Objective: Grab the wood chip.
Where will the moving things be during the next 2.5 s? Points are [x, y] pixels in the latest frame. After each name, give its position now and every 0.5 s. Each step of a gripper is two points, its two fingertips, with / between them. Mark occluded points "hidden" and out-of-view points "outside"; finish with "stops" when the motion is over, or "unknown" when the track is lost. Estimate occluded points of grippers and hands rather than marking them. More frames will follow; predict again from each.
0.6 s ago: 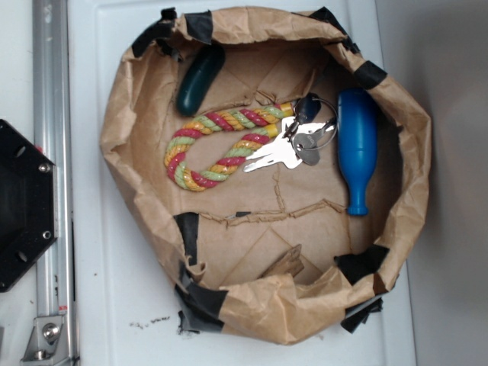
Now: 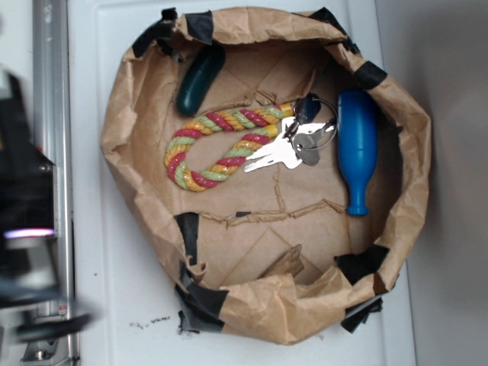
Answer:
black robot gripper: outside [324, 210]/[324, 130] [283, 250]/[294, 180] [257, 282]/[270, 217] [271, 288]/[280, 226] [278, 289]/[286, 232]

